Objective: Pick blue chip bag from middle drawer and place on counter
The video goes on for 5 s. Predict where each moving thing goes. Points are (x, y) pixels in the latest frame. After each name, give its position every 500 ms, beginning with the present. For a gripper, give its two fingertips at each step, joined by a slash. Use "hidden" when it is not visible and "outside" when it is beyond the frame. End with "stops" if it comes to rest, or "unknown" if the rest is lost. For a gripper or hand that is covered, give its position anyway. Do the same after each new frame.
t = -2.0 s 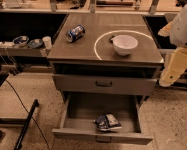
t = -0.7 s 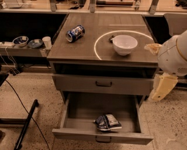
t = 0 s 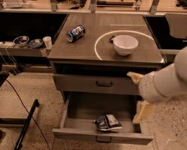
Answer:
blue chip bag: (108, 122) (108, 122) (108, 122) (108, 122) (108, 122) (107, 122) (105, 121) (110, 113) (116, 105) (126, 96) (139, 82)
robot gripper: (128, 74)/(134, 122) (123, 81)/(130, 125) (119, 88)/(126, 128) (114, 101)/(118, 131) (113, 108)/(115, 134) (110, 113)/(111, 131) (108, 120)/(110, 126) (116, 111)/(118, 117) (124, 103)/(125, 109) (136, 93)/(138, 99) (151, 75)/(154, 82)

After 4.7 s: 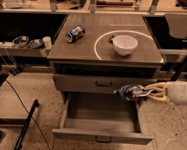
blue chip bag: (133, 92) (142, 77) (141, 56) (135, 33) (131, 20) (128, 13) (128, 10) (126, 6) (131, 2) (133, 4) (130, 12)
robot gripper: (144, 88)/(146, 95) (155, 69)/(157, 76) (155, 45)/(157, 53) (149, 20)/(150, 27) (144, 8)/(144, 14) (140, 4)/(140, 8) (138, 1)/(139, 5) (136, 0)/(137, 3) (140, 0)/(141, 1) (142, 2)/(142, 2) (137, 8)/(138, 10)

